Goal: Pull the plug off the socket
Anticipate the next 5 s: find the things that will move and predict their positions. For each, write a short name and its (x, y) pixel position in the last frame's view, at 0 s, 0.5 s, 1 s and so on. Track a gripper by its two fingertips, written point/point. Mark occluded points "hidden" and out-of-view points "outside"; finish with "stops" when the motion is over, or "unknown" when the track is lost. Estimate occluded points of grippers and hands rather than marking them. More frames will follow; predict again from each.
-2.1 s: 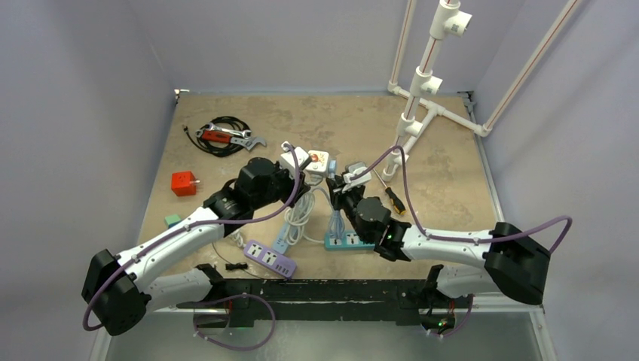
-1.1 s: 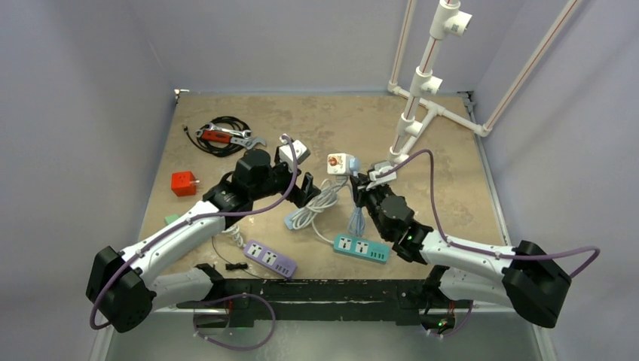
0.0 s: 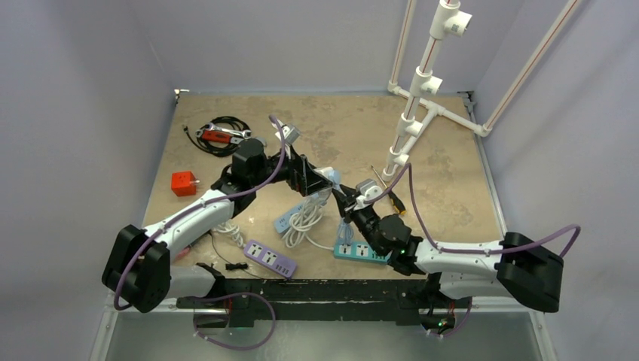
white cube socket: (324, 177) (326, 177) (326, 178) (328, 179) (327, 179) (324, 179) (323, 179) (330, 182) (329, 186) (331, 191) (329, 186)
light blue round plug: (334, 177) (337, 177) (336, 181) (337, 181) (334, 182) (330, 181) (329, 180) (338, 181) (337, 185) stops
robot's left gripper: (319, 170)/(332, 183) (320, 178)/(333, 190) (323, 186)/(330, 193) (323, 186)/(331, 193) (317, 185)/(327, 191) (312, 182)/(323, 188) (310, 183)/(320, 187) (314, 180)/(326, 190) (323, 193)/(333, 201) (325, 198)/(333, 203) (325, 198)/(332, 203)
robot's right gripper: (334, 187)/(339, 184) (337, 186)/(342, 183) (335, 190)/(341, 187) (339, 189)/(344, 186) (334, 191)/(339, 188) (327, 192)/(332, 189) (323, 189)/(328, 187) (337, 192)/(342, 189) (336, 195)/(341, 192) (334, 205)/(338, 202) (336, 204)/(340, 201)

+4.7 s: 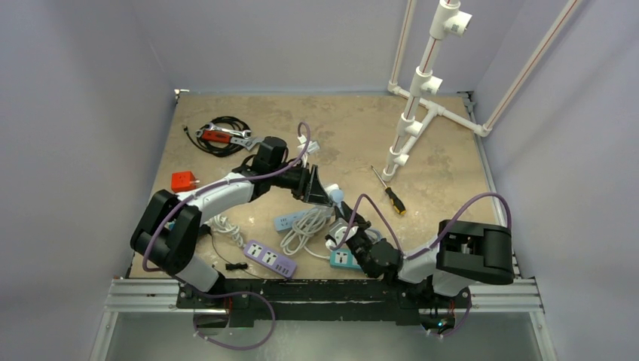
white cube socket: (332, 193) (328, 181) (327, 179) (320, 177) (319, 175) (321, 177) (316, 176) (319, 174) (319, 174) (314, 174) (312, 170)
light blue round plug: (336, 195) (336, 187) (336, 186) (329, 186) (328, 184) (330, 186) (326, 186) (329, 183) (329, 183) (324, 183) (322, 179)
light blue power strip: (298, 217) (295, 216) (295, 211) (288, 209) (284, 207) (285, 206) (282, 204) (283, 203) (285, 201) stops
teal power strip: (357, 259) (357, 259) (360, 257) (354, 257) (350, 256) (350, 255) (348, 255) stops
white bundled cord with plug: (307, 229) (311, 217) (312, 214) (307, 212) (305, 209) (306, 208) (303, 208) (304, 205) stops
robot's left gripper: (326, 200)/(332, 203) (324, 187)/(332, 196) (320, 182)/(331, 193) (316, 182)/(326, 193) (313, 179)/(324, 192) (314, 180)/(327, 193) (312, 181)/(322, 193) (311, 178)/(323, 190) (316, 178)/(327, 191) (310, 180)/(320, 191) (305, 176)/(315, 186)
robot's right gripper: (335, 205)/(339, 202) (338, 193)/(343, 190) (336, 193)/(341, 190) (326, 189)/(331, 186) (328, 189)/(332, 186) (332, 193)/(336, 190) (323, 188)/(328, 185) (327, 188)/(332, 185) (335, 191)/(340, 187) (325, 188)/(330, 185) (321, 183)/(325, 180)

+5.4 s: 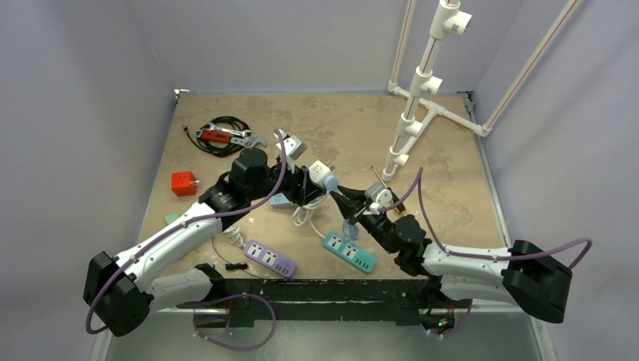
white cube socket: (321, 174) (315, 174) (305, 167) (307, 168) (305, 168) (303, 167) (298, 165) (288, 161) (282, 156) (293, 162) (295, 163)
light blue round plug: (330, 182) (325, 182) (316, 175) (318, 176) (316, 175) (314, 174) (319, 171) (337, 163) (334, 148) (314, 104) (272, 106)
light blue power strip: (290, 199) (290, 198) (279, 197) (276, 197) (274, 197) (272, 197) (279, 195) (301, 191) (303, 186) (295, 170) (280, 184)
teal power strip: (349, 252) (351, 254) (344, 247) (341, 246) (338, 247) (335, 247) (330, 245) (325, 237) (320, 233) (327, 235) (333, 238)
white bundled cord with plug: (308, 204) (306, 206) (295, 203) (293, 203) (290, 203) (287, 203) (282, 202) (273, 200) (275, 193) (290, 189) (294, 190)
robot's left gripper: (311, 177)/(322, 187) (307, 178)/(318, 187) (296, 170)/(307, 178) (303, 173)/(315, 183) (302, 174)/(314, 183) (292, 169)/(303, 177) (294, 169)/(306, 177) (276, 166)/(291, 171) (274, 160)/(289, 167) (289, 164)/(299, 175) (297, 170)/(305, 184)
robot's right gripper: (333, 188)/(337, 185) (327, 188)/(331, 185) (312, 178)/(316, 175) (327, 185)/(331, 182) (325, 185)/(329, 182) (308, 179)/(312, 176) (321, 181)/(325, 178) (339, 173)/(344, 171) (331, 159)/(337, 157) (314, 111)/(319, 109) (264, 123)/(267, 119)

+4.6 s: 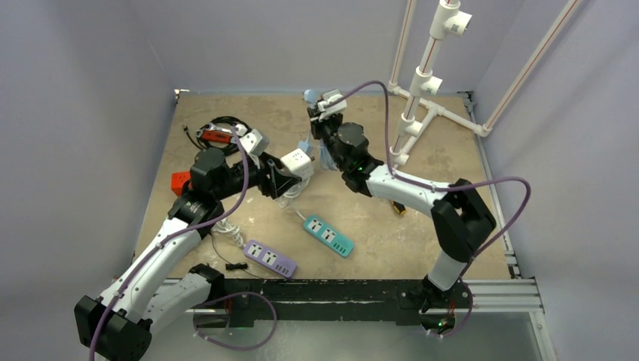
white cube socket: (296, 163) (295, 163) (295, 167) (299, 170) (289, 158) (289, 149) (304, 162) (311, 171) stops
light blue round plug: (310, 96) (263, 108) hidden hidden hidden (266, 135) (266, 135) hidden hidden hidden hidden
light blue power strip: (294, 167) (276, 188) (268, 197) (265, 197) stops
teal power strip: (329, 235) (334, 238) (333, 237) (332, 236) (332, 236) (332, 231) (338, 241) (347, 255) stops
white bundled cord with plug: (293, 188) (295, 190) (291, 193) (288, 196) (285, 192) (293, 180) (302, 191) (306, 203) stops
robot's left gripper: (290, 164)/(300, 176) (295, 168)/(304, 181) (291, 169)/(302, 180) (294, 171)/(305, 182) (281, 161)/(294, 167) (285, 154)/(293, 156) (305, 172)/(311, 175) (309, 175)/(314, 179) (303, 176)/(310, 183) (303, 174)/(308, 180) (301, 171)/(308, 177)
robot's right gripper: (308, 108)/(313, 106) (259, 124)/(262, 120) (260, 120)/(267, 113) (278, 119)/(297, 109) (296, 117)/(322, 102) (314, 178)/(331, 159) (307, 188)/(320, 175) (309, 180)/(318, 173) (305, 185)/(313, 178) (302, 183)/(311, 176) (303, 180)/(312, 174)

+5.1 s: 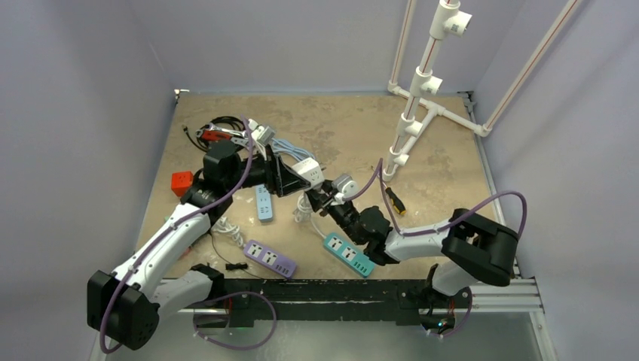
white cube socket: (308, 173) (307, 176) (303, 167) (308, 170) (315, 174) (310, 177) (312, 182) (316, 183) hidden hidden (259, 155)
teal power strip: (349, 254) (351, 256) (351, 255) (351, 255) (354, 258) (358, 261) (363, 264) (366, 265) (369, 265) (371, 262) (354, 236)
white bundled cord with plug: (305, 203) (305, 206) (302, 204) (305, 204) (312, 207) (311, 215) (311, 225) (316, 226) (320, 224) (322, 218) (310, 187)
robot's left gripper: (300, 173)/(308, 180) (298, 177)/(306, 184) (295, 167)/(302, 171) (292, 165)/(306, 175) (289, 159)/(308, 180) (291, 165)/(313, 188) (295, 171)/(316, 193) (311, 180)/(322, 192) (298, 175)/(311, 186) (277, 171)/(292, 179) (245, 151)/(263, 155)
robot's right gripper: (304, 182)/(313, 176) (304, 187)/(313, 180) (298, 178)/(307, 172) (306, 180)/(315, 174) (314, 189)/(322, 182) (308, 195)/(315, 189) (312, 201)/(318, 195) (319, 201)/(326, 195) (319, 201)/(327, 195) (319, 194)/(327, 188) (310, 162)/(319, 157)

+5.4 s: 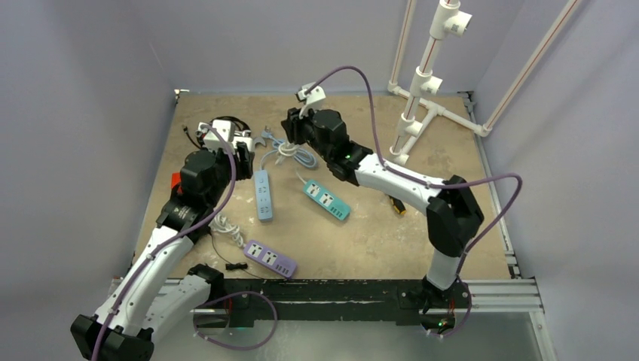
white cube socket: (243, 148) (243, 148) (244, 148) (248, 149) (286, 156) (338, 159) hidden hidden (346, 166) stops
light blue power strip: (263, 196) (259, 197) (250, 197) stops
white bundled cord with plug: (287, 150) (283, 157) (280, 169) (283, 167) stops
robot's left gripper: (233, 150)/(252, 152) (232, 150)/(250, 152) (234, 150)/(252, 153) (239, 151)/(257, 154) (275, 160)/(289, 166) (337, 155)/(350, 163) (341, 161)/(353, 169) (340, 157)/(358, 168) (336, 138)/(358, 150) (248, 128)/(280, 132) (238, 136)/(270, 139)
robot's right gripper: (283, 122)/(292, 118) (279, 139)/(288, 136) (276, 149)/(298, 142) (295, 137)/(323, 133) (328, 145)/(357, 137) (365, 158)/(395, 155) (380, 157)/(409, 160) (378, 158)/(407, 161) (378, 158)/(407, 161) (360, 151)/(390, 153) (302, 209)/(323, 192)

